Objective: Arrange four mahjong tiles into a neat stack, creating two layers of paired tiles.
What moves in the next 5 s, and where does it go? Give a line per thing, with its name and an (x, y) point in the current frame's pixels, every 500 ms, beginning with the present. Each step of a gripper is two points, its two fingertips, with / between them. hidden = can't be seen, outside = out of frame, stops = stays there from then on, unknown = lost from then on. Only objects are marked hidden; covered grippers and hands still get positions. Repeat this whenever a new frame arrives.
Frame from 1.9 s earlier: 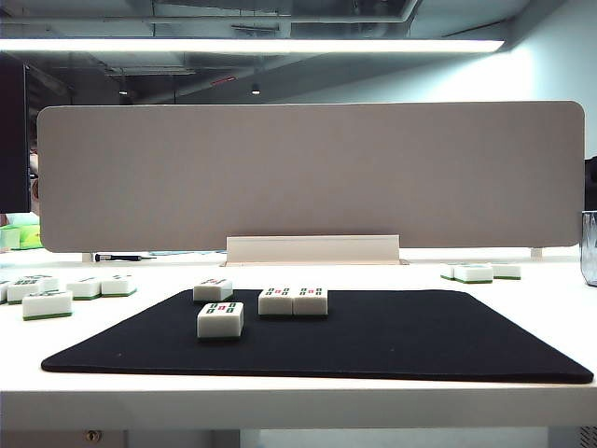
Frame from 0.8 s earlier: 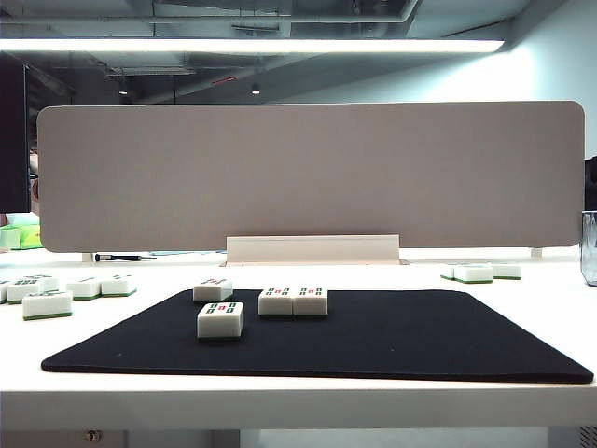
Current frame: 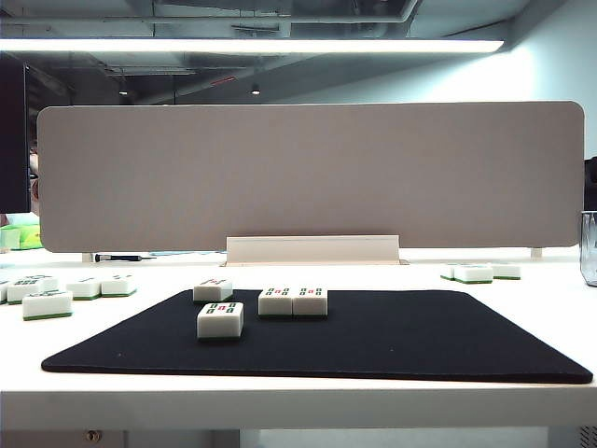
robot's left gripper: outside outside outside outside outside outside outside (117, 131)/(118, 131) (176, 192)/(176, 192) (193, 200)/(194, 200) (188, 233)/(207, 235)

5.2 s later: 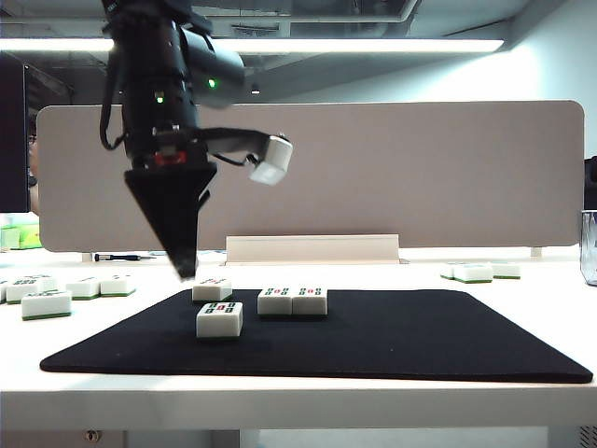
white and green mahjong tile: (220, 321) (220, 321) (224, 299) (253, 262) (298, 253) (307, 282) stops
robot's left gripper: (190, 273)/(186, 276) (227, 293)/(217, 303) (227, 315)/(220, 323) (270, 228)/(272, 232) (290, 256)/(289, 266) (310, 269)/(308, 281) (300, 261)/(299, 280) (262, 216)/(278, 229) (220, 215)/(246, 225) (230, 238)/(231, 254) (215, 261)/(207, 277)

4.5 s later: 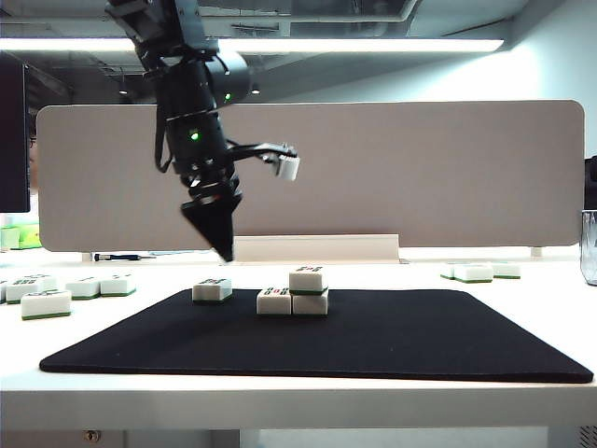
white and green mahjong tile: (213, 290) (213, 290) (212, 290) (224, 278) (259, 258) (271, 273) (275, 281) stops
robot's left gripper: (229, 240)/(228, 257) (216, 262)/(208, 278) (218, 281)/(210, 296) (226, 261)/(224, 270) (267, 249)/(266, 255) (276, 261)/(276, 268) (280, 272)/(279, 281) (271, 223)/(271, 232) (193, 98)/(194, 99) (150, 14)/(151, 14) (144, 6)/(144, 6)

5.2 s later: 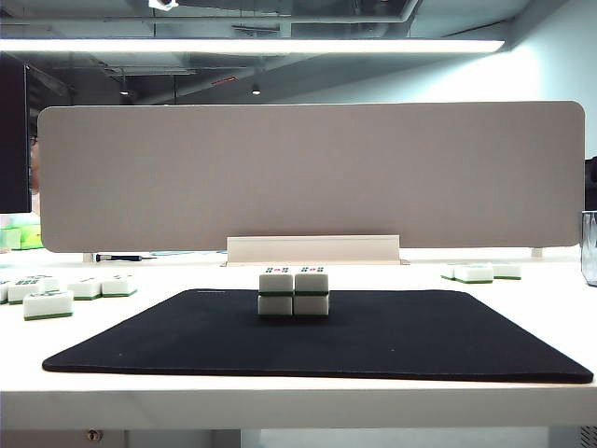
robot's left gripper: (165, 0)/outside (122, 2)/(123, 2) outside outside outside outside stops

